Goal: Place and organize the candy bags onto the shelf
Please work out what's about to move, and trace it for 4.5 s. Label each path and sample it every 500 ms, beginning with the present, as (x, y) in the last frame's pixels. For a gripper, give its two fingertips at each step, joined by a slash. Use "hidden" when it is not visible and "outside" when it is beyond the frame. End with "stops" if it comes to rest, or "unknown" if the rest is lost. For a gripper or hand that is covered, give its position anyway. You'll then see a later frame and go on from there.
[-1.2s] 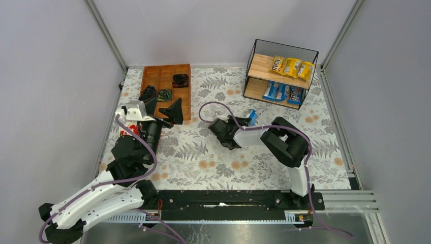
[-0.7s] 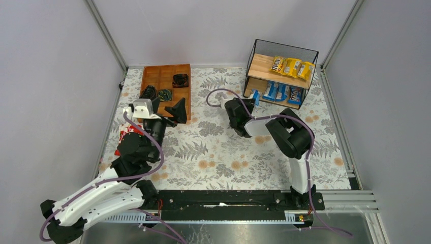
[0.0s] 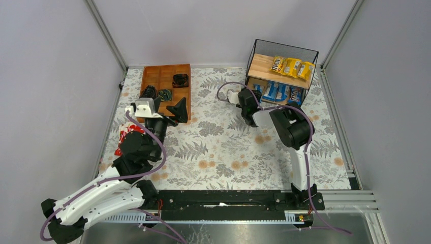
robot's left gripper: (160, 97)/(184, 97) (160, 97)/(184, 97) (160, 97)/(184, 97) (160, 97)/(184, 97) (160, 97)/(184, 97) (161, 97)/(185, 97) (166, 91)/(191, 91) (144, 48)/(171, 49) (115, 48)/(139, 47) (115, 48)/(140, 47)
robot's right gripper: (255, 99)/(258, 90) (249, 106)/(253, 97) (251, 100)/(253, 97) (256, 98)/(256, 97) (258, 92)/(258, 90) (244, 108)/(252, 96) (263, 108)/(286, 101) (335, 84)/(361, 82) (330, 89)/(356, 85) (330, 90)/(355, 86)

